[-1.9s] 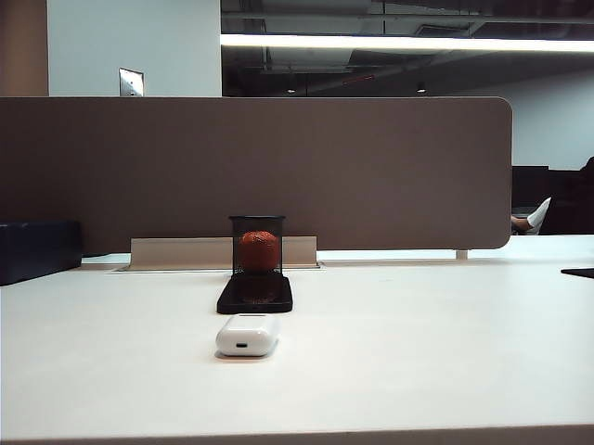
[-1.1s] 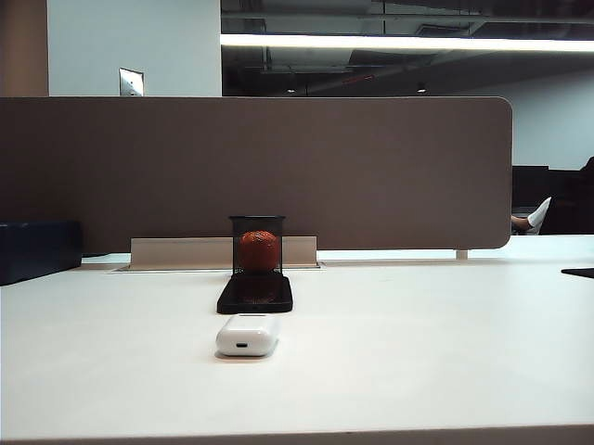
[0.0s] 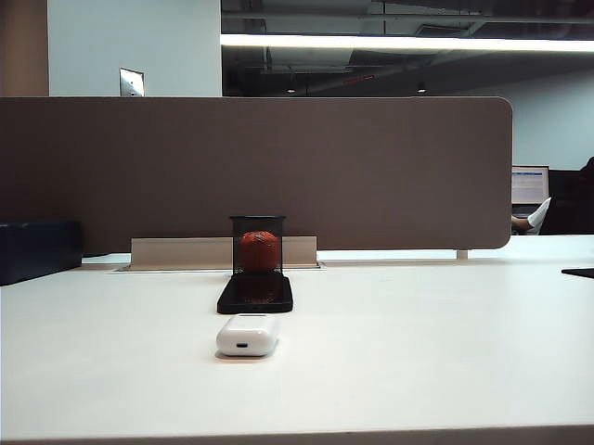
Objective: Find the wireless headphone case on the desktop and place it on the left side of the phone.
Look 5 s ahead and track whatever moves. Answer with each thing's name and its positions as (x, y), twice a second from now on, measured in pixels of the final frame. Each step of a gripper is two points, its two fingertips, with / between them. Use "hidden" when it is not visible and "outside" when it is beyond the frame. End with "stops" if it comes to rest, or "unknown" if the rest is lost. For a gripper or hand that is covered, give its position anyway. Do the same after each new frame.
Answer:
robot's right gripper: outside outside outside outside outside outside outside/(495, 3) (373, 52)/(448, 120) (297, 169)/(379, 220) (228, 243)/(314, 284) (215, 279)/(304, 316)

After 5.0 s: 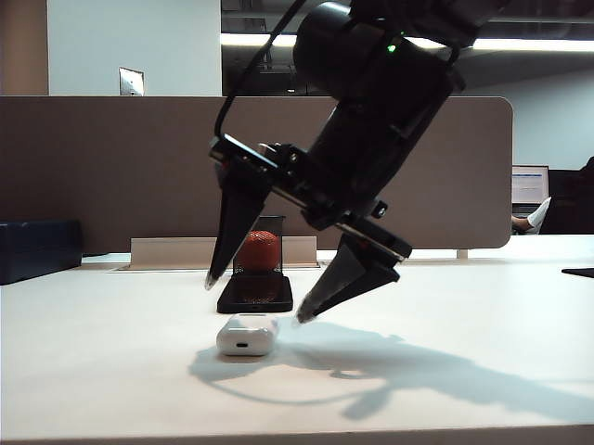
white wireless earbud case: (247, 335) (247, 335) (248, 335) (249, 335) (252, 335) (253, 328) (252, 325) (251, 304) (214, 231) (215, 191) (186, 239)
robot's right gripper: (213, 281)/(301, 317) (206, 308)/(297, 340) (200, 315)/(289, 345) (214, 327)/(306, 354) (226, 344)/(297, 357) (244, 355)/(269, 360) (247, 357)/(271, 362) (239, 327)/(264, 331) (199, 240)/(221, 246) (199, 196)/(217, 205) (166, 250)/(182, 257)

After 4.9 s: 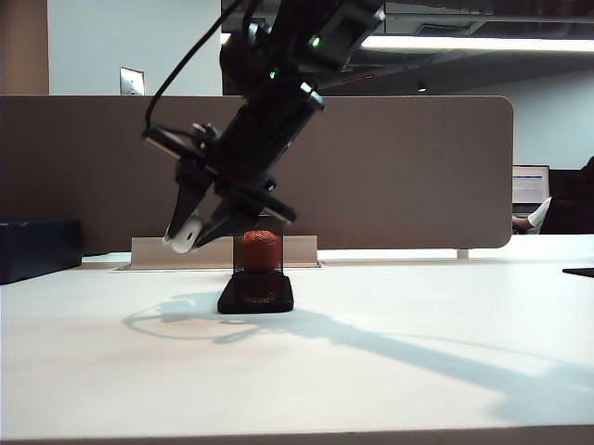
white wireless earbud case: (185, 234) (190, 256) (195, 270) (189, 287) (184, 294) stops
robot's right gripper: (171, 238)/(188, 246) (185, 271)/(200, 278) (182, 281)/(197, 289) (180, 285)/(203, 296) (190, 265)/(215, 278) (291, 158)/(293, 158) (387, 28)/(388, 29) outside outside stops

